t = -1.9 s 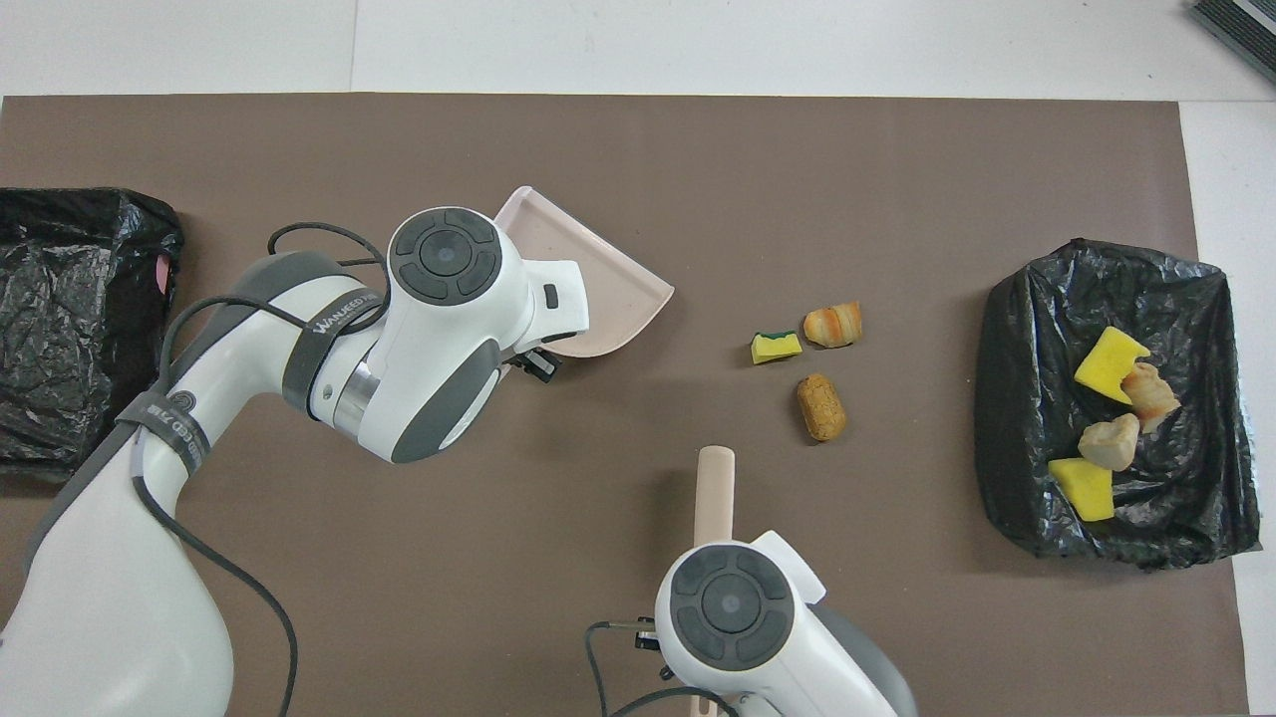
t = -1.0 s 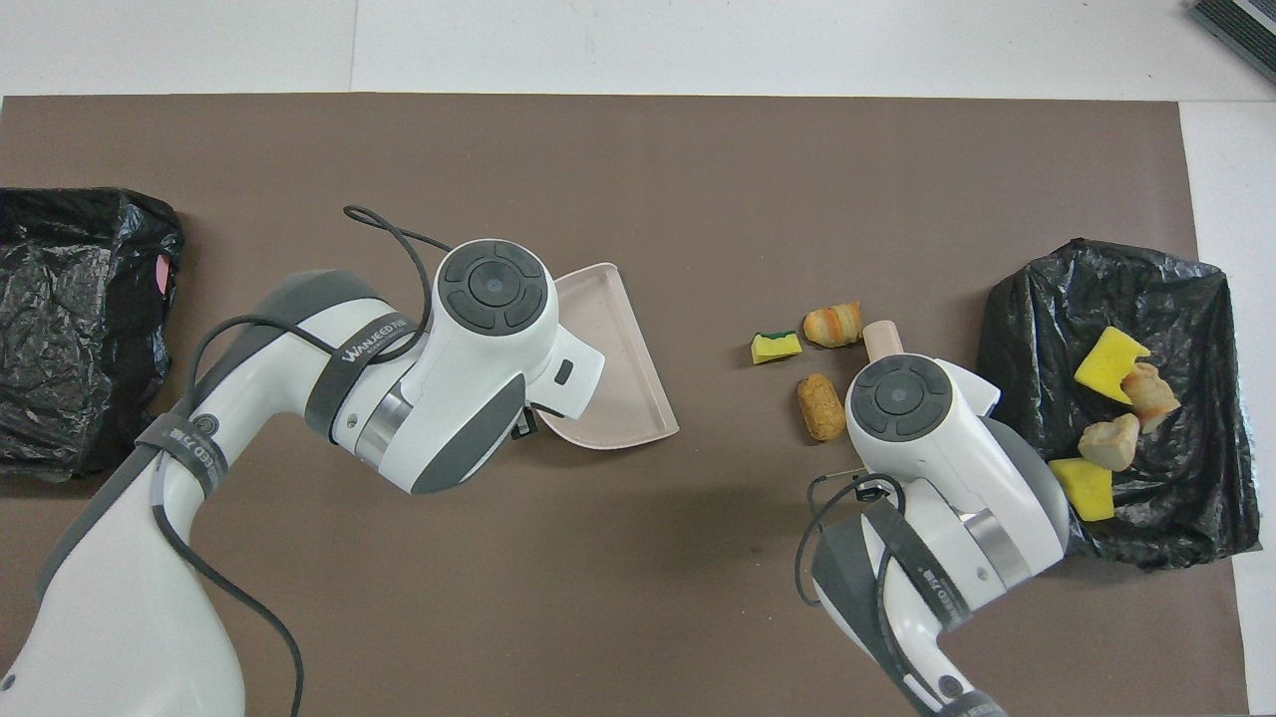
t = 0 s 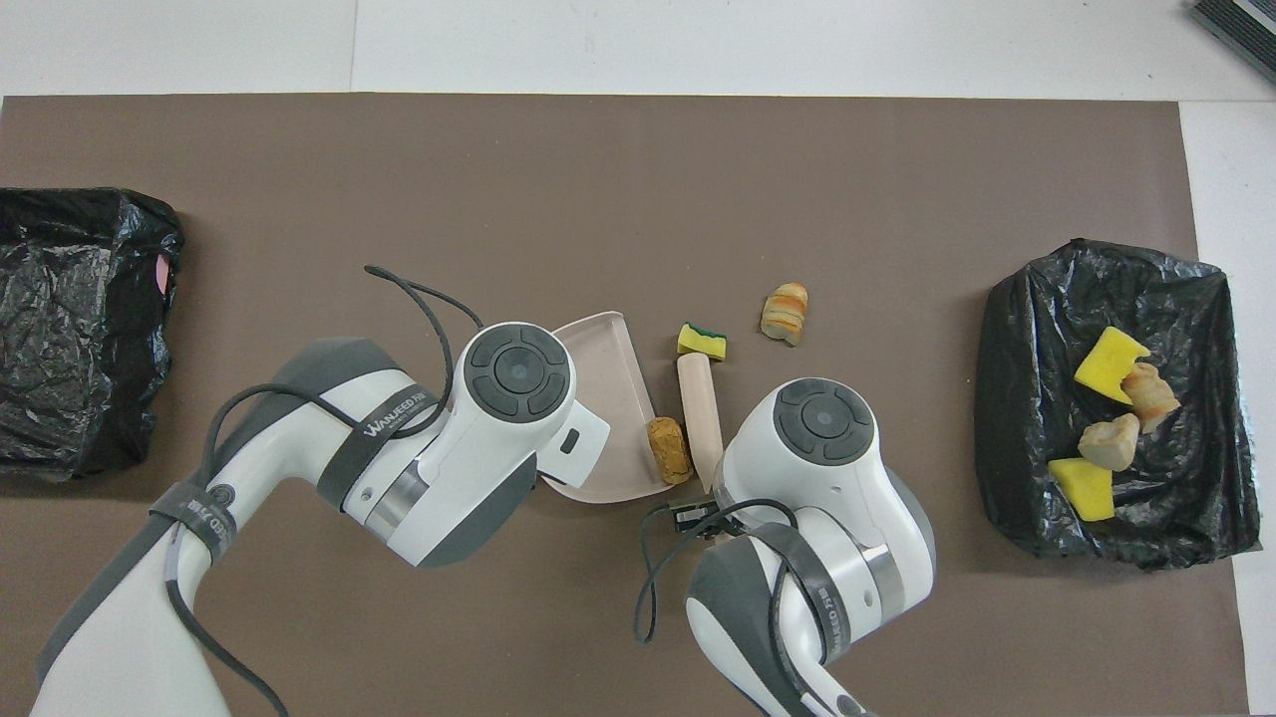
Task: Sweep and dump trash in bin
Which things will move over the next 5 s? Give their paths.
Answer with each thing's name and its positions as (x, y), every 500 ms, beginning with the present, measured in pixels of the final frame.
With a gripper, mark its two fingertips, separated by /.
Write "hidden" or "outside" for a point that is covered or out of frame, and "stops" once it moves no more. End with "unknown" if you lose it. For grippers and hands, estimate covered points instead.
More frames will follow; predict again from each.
beige dustpan: (582, 416) (580, 418) (577, 417) (571, 414) (570, 412) (570, 412) (570, 412) (564, 410) (537, 399) (450, 371) (328, 351)
beige hand brush: (712, 472) (658, 483) (717, 444) (868, 357) (827, 370) (726, 411) (679, 427) (668, 439) (664, 477) (680, 563) (664, 597)
yellow-green sponge piece: (702, 343) (702, 343) (702, 343) (702, 343) (681, 344) (636, 343) (613, 336) (587, 346) (539, 351) (460, 317) (342, 296)
striped croissant piece: (786, 313) (786, 313) (786, 313) (786, 313) (751, 329) (675, 360) (634, 370) (585, 377) (509, 375) (421, 341) (296, 320)
brown oval nugget: (670, 450) (603, 452) (599, 451) (595, 447) (594, 444) (594, 444) (594, 444) (580, 448) (542, 446) (452, 417) (332, 400)
robot's left gripper: (503, 446)/(496, 422) (496, 450)/(489, 426) (489, 449)/(482, 425) (486, 448)/(478, 424) (486, 448)/(478, 424) (486, 447)/(477, 423) (485, 446)/(477, 422) (478, 436)/(472, 412) (458, 424)/(454, 399) (347, 381)/(346, 354) (229, 369)/(228, 341)
robot's right gripper: (731, 525)/(710, 528) (673, 541)/(653, 543) (799, 470)/(778, 476) (918, 390)/(898, 400) (846, 415)/(828, 423) (731, 460)/(713, 465) (639, 511)/(619, 513) (642, 508)/(622, 508) (694, 553)/(670, 551) (689, 642)/(665, 642) (679, 667)/(657, 667)

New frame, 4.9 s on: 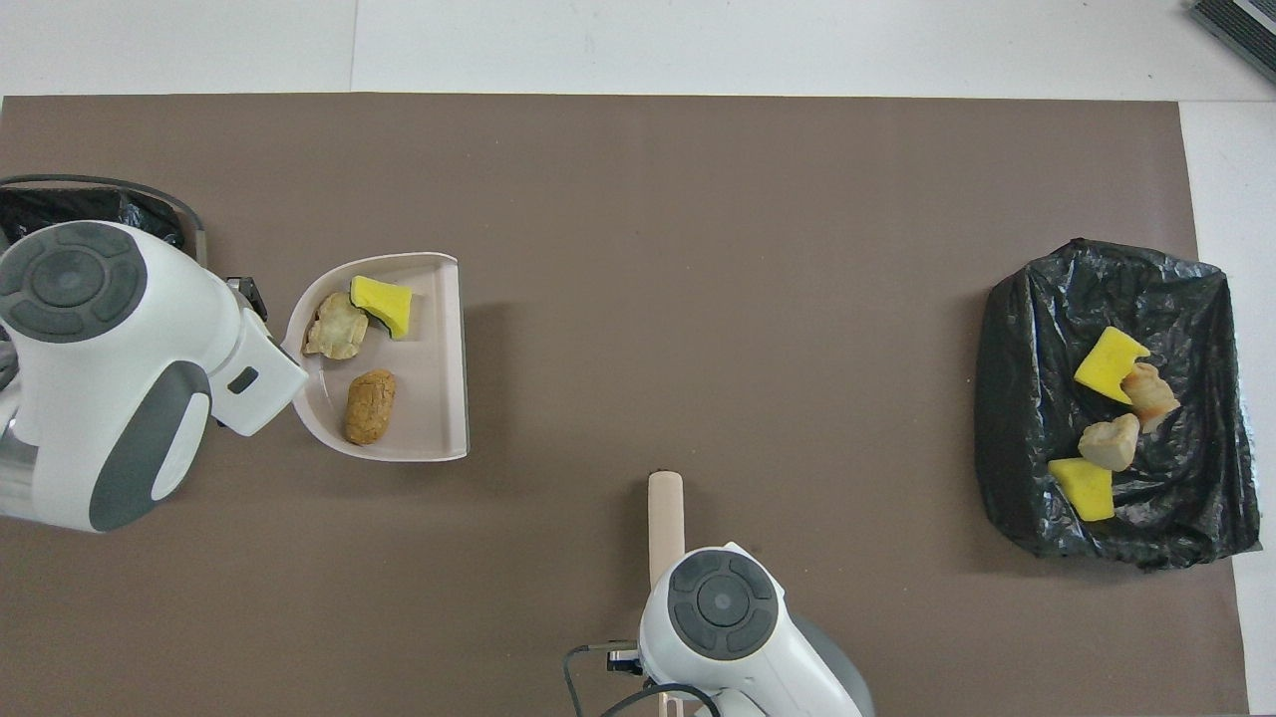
beige dustpan: (367, 358) (238, 332) (122, 312) (26, 306) (0, 263) hidden hidden hidden hidden hidden (184, 273)
yellow-green sponge piece: (381, 305) (252, 277) (134, 257) (29, 253) hidden hidden (32, 271) (22, 278) (20, 279) (20, 279) hidden
striped croissant piece: (335, 327) (206, 303) (88, 287) hidden hidden hidden (60, 361) stops
brown oval nugget: (369, 406) (246, 384) (135, 369) (30, 358) hidden hidden (38, 432) stops
robot's left gripper: (262, 373)/(261, 345) (123, 353)/(120, 323) outside outside outside outside outside outside outside outside (128, 319)/(108, 295)
robot's right gripper: (678, 666)/(655, 666) (671, 670)/(650, 670) (667, 661)/(646, 661) (678, 642)/(612, 643) (729, 518)/(652, 516) (813, 409)/(733, 404) (881, 344)/(792, 335) (1023, 330)/(921, 307) (1093, 339)/(984, 312) (1206, 324)/(1088, 322) (1239, 353)/(1126, 353)

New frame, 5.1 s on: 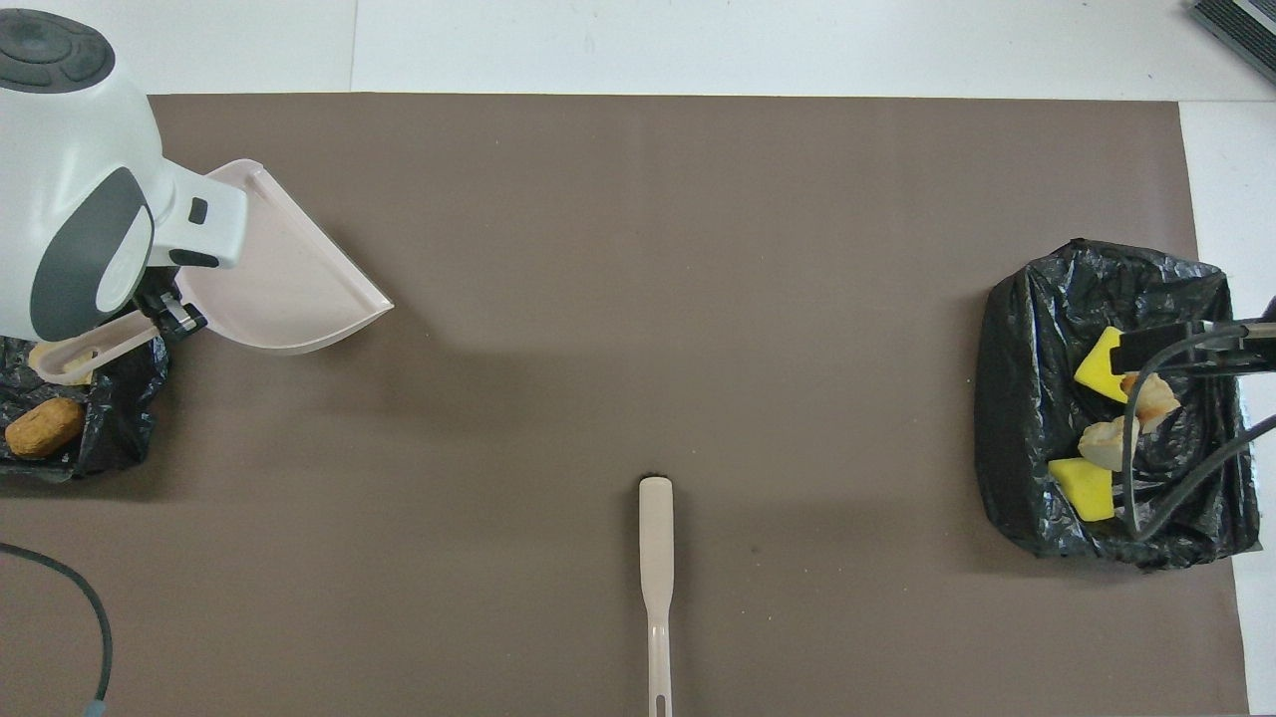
beige dustpan: (251, 279) (356, 284) (478, 276) (543, 269) (606, 270) (660, 279) (667, 281) stops
robot's left gripper: (185, 330)/(163, 310) (323, 340)/(297, 327) (460, 340)/(433, 334) (563, 330)/(535, 328) (639, 329)/(613, 328) (670, 332)/(646, 332) (679, 336)/(654, 335) (685, 335)/(651, 335) (691, 325)/(618, 325) (640, 307)/(559, 298) (489, 294)/(393, 288)
robot's right gripper: (1226, 361)/(1116, 360) (1238, 372)/(1124, 374) (1247, 375)/(1133, 376) (1258, 377)/(1141, 378) (1255, 359)/(1138, 360) (1263, 359)/(1145, 359) outside/(1187, 369) outside/(1190, 362) stops

